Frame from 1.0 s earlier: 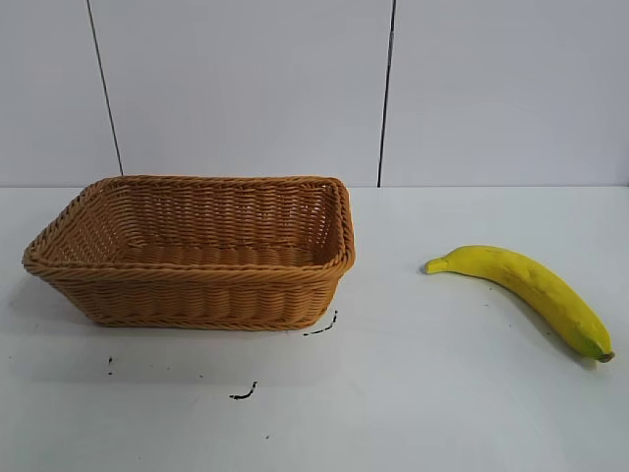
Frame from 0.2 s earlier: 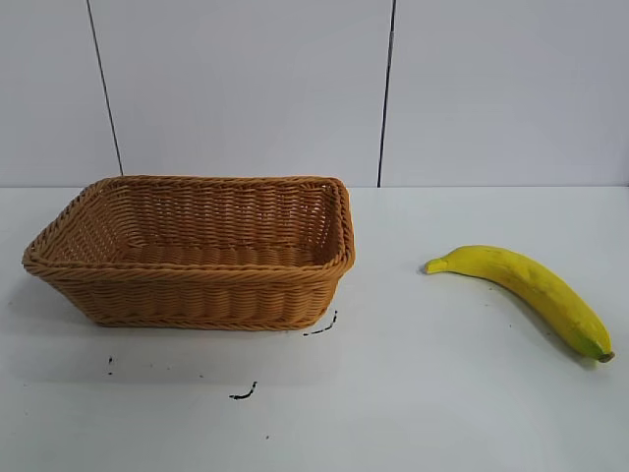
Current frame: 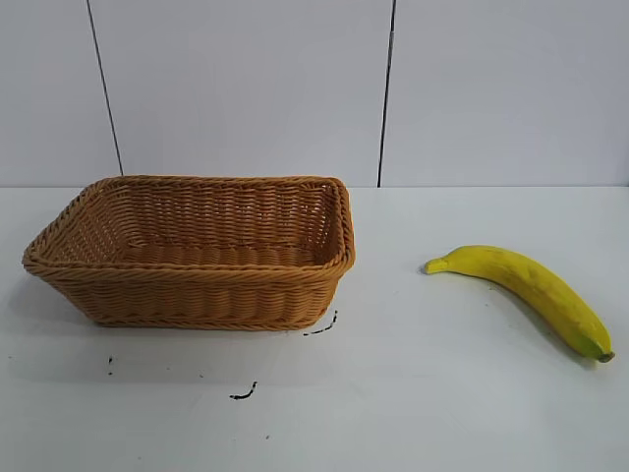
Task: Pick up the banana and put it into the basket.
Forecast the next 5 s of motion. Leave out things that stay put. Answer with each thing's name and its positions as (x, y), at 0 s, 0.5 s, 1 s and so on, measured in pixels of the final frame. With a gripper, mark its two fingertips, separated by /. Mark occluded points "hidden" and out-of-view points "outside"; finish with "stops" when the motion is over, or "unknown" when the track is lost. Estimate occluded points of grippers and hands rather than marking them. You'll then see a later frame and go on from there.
yellow banana: (531, 286) (531, 286) (531, 286) (531, 286) (531, 286) (531, 286) (531, 282) (550, 213) (539, 125) (434, 99) (285, 109)
black robot gripper: outside outside (619, 194)/(627, 167) (526, 239)/(607, 211) (519, 277)/(601, 259) (496, 305)/(576, 292) (516, 305)/(567, 289) (541, 240)/(587, 224) (530, 154)/(580, 136) (428, 131)/(471, 110) (287, 145)/(316, 121)

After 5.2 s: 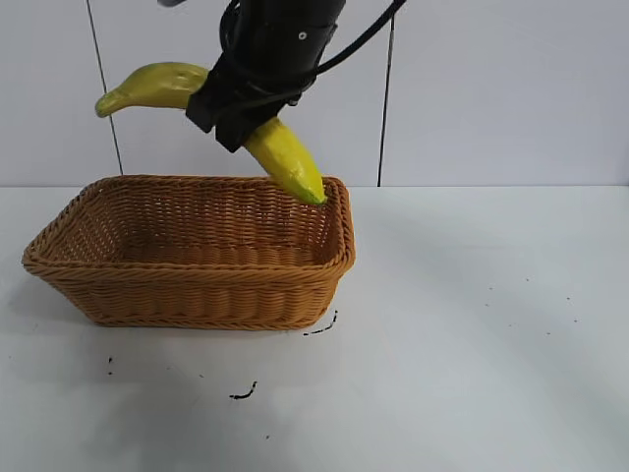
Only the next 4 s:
yellow banana: (225, 113) (202, 174) (205, 209) (195, 240) stops
black robot gripper: (231, 150)/(254, 126) (201, 199)/(225, 176) (205, 233)/(235, 204) (187, 222)/(259, 177) (219, 143)/(304, 125) (378, 118)/(461, 114) (468, 109)/(553, 111) outside outside

